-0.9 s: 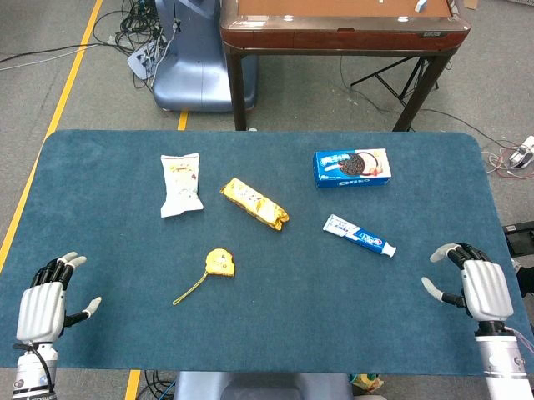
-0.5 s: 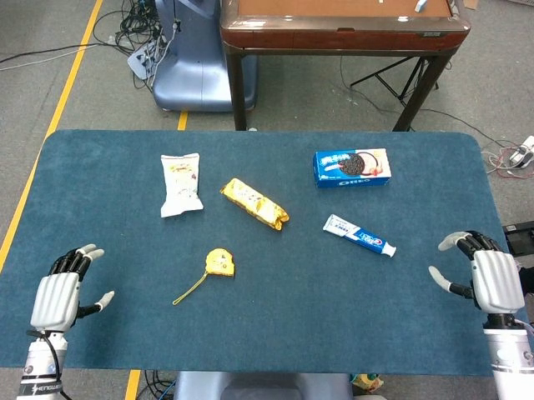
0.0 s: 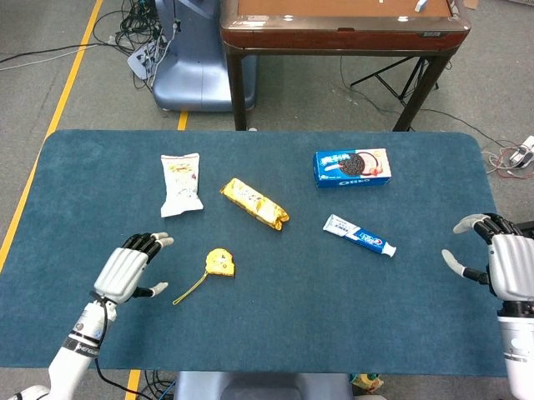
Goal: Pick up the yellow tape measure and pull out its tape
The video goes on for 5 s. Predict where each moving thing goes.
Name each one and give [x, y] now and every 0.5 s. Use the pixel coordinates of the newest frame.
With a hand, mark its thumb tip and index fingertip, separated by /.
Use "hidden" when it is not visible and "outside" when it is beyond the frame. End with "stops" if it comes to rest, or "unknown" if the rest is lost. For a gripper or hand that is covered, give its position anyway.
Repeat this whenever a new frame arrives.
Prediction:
yellow tape measure: [219, 262] [219, 262] [219, 262] [220, 262] [220, 260] [222, 258] [214, 250] [212, 240] [217, 230] [220, 228] [223, 228]
left robot hand: [167, 284]/[173, 240] [204, 282]/[219, 238] [218, 277]/[233, 238] [219, 276]/[232, 238] [217, 274]/[230, 238] [222, 272]/[229, 238] [215, 264]/[219, 232] [215, 255]/[215, 223] [222, 246]/[220, 213] [224, 243]/[223, 210] [227, 243]/[226, 210]
right robot hand: [443, 251]/[454, 231] [451, 254]/[464, 235] [465, 258]/[477, 239] [467, 260]/[480, 241] [469, 261]/[482, 242] [471, 262]/[484, 243] [432, 259]/[440, 232] [343, 253]/[342, 210] [272, 248]/[265, 203] [244, 244]/[235, 200] [238, 241]/[230, 198]

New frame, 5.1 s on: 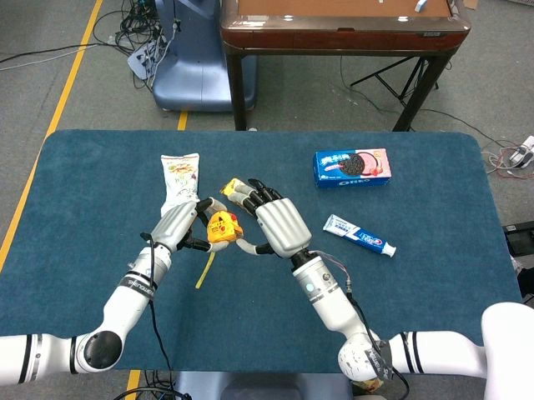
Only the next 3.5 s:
yellow tape measure: [224, 227] [223, 228] [219, 227] [218, 226] [217, 226] [211, 228] [198, 234] [190, 238]
left robot hand: [228, 242]/[226, 210] [227, 243]/[226, 211] [223, 242]/[221, 209] [222, 241]/[220, 208] [222, 240]/[219, 208] [215, 242]/[212, 211] [202, 248]/[199, 218] [194, 252]/[192, 223]
right robot hand: [237, 241]/[229, 198] [233, 240]/[225, 196] [235, 235]/[230, 193] [237, 225]/[235, 201] [237, 223]/[240, 215] [250, 219]/[254, 214] [287, 208]/[291, 203] [320, 198]/[324, 193]

